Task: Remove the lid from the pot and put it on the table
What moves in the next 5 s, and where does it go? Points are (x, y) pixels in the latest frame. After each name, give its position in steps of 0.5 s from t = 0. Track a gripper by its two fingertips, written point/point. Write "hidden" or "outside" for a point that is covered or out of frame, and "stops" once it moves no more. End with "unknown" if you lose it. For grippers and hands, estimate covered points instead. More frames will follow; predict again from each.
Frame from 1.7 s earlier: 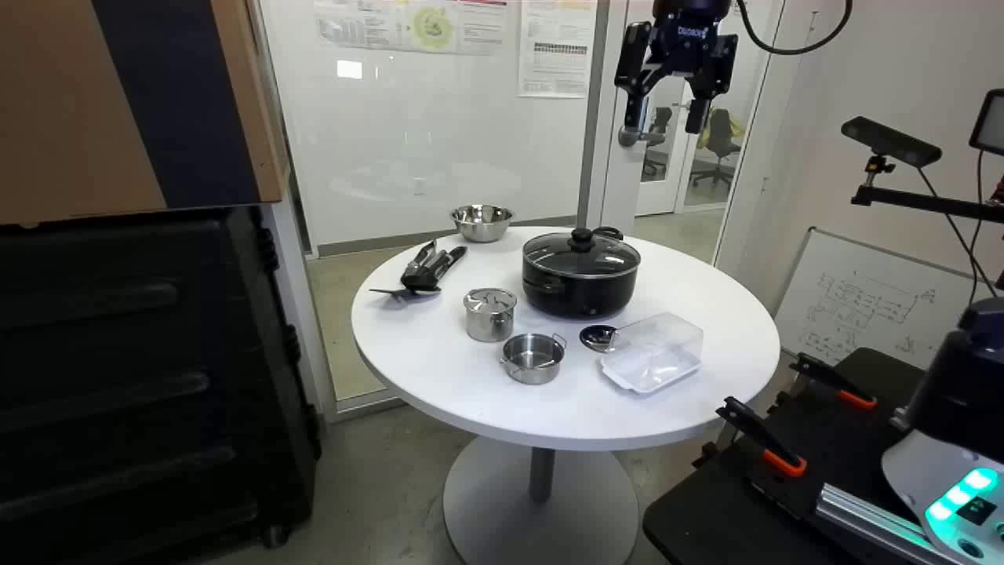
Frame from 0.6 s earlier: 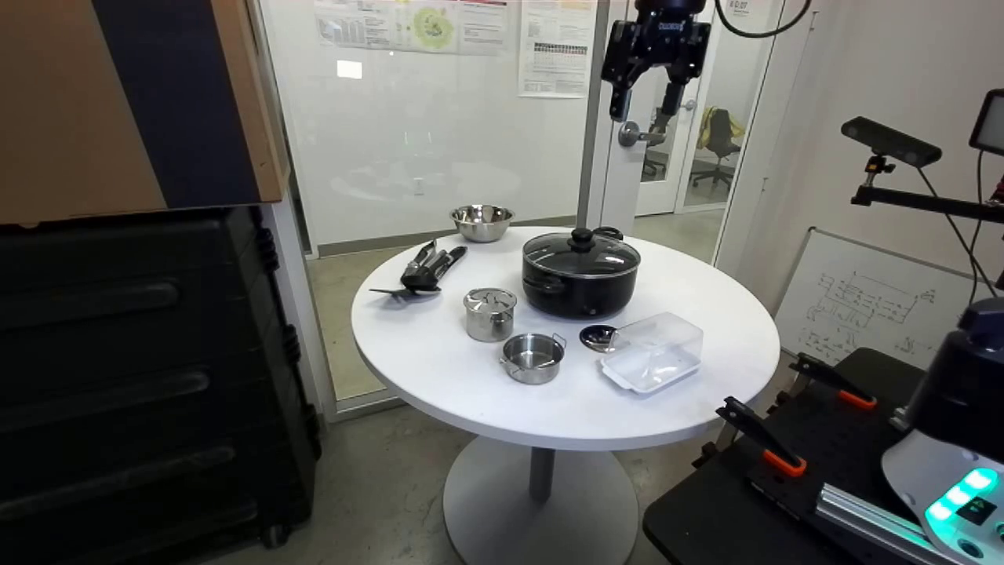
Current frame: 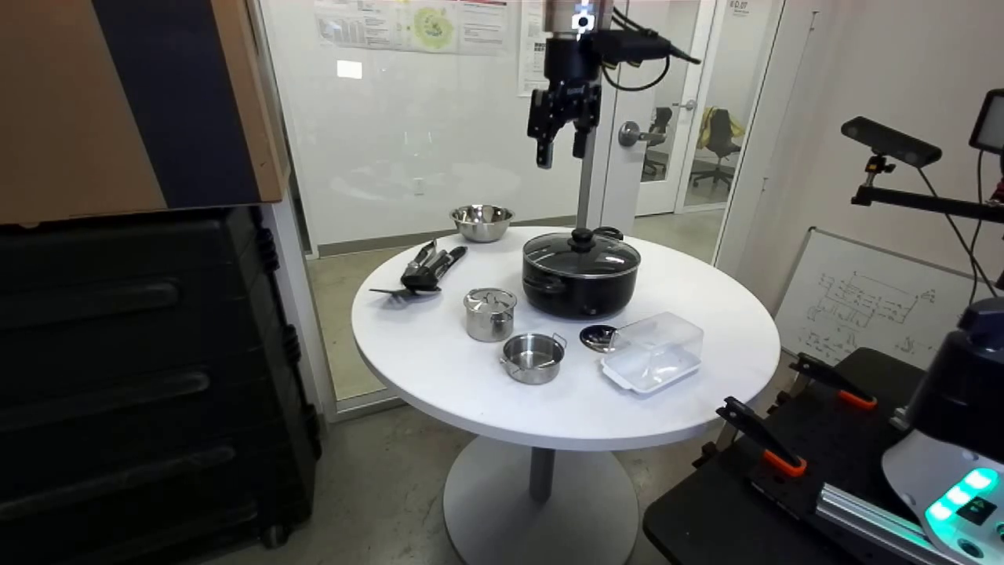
gripper: (577, 157)/(545, 168) (540, 209)/(509, 221) (522, 228)/(490, 243) (520, 226)/(488, 240) (518, 227)/(486, 241) (516, 253)/(485, 268) (510, 266)/(478, 281) (507, 274)/(476, 288) (504, 282)/(475, 295) (497, 286)/(476, 297) (492, 294)/(481, 300)

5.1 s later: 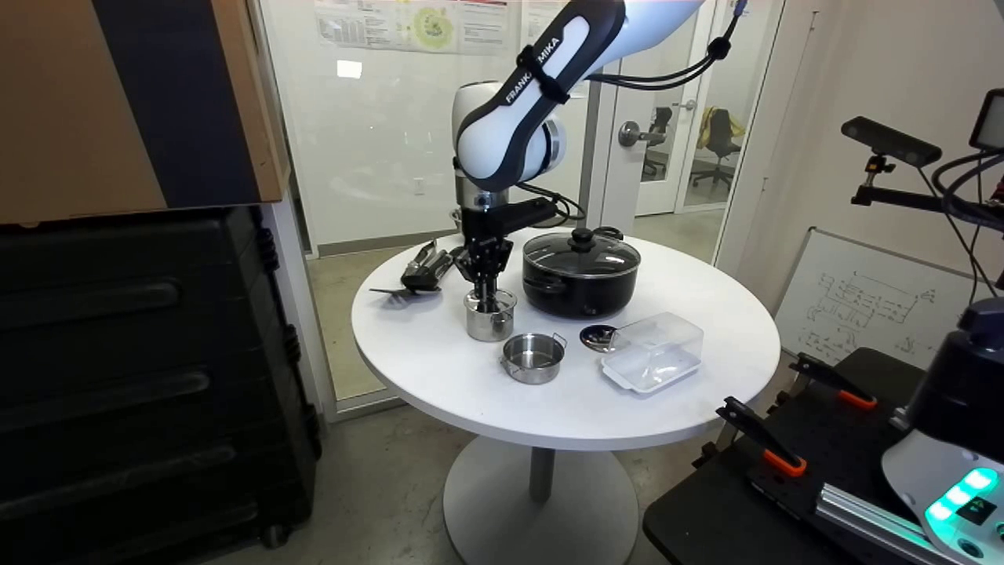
small silver pot lid: (491, 300) (486, 283) (482, 260) (555, 244) (637, 235) (659, 258) (673, 285) (683, 298) (676, 298) (680, 308) (685, 320)
gripper: (491, 295)/(482, 300) (488, 296)/(488, 297) (480, 257)/(479, 257) (534, 217)/(534, 217) (634, 227)/(634, 227) (705, 251)/(705, 251) (678, 279)/(678, 279) (679, 295)/(679, 295) (676, 292)/(675, 292) (675, 311)/(674, 311) (686, 313)/(682, 314)

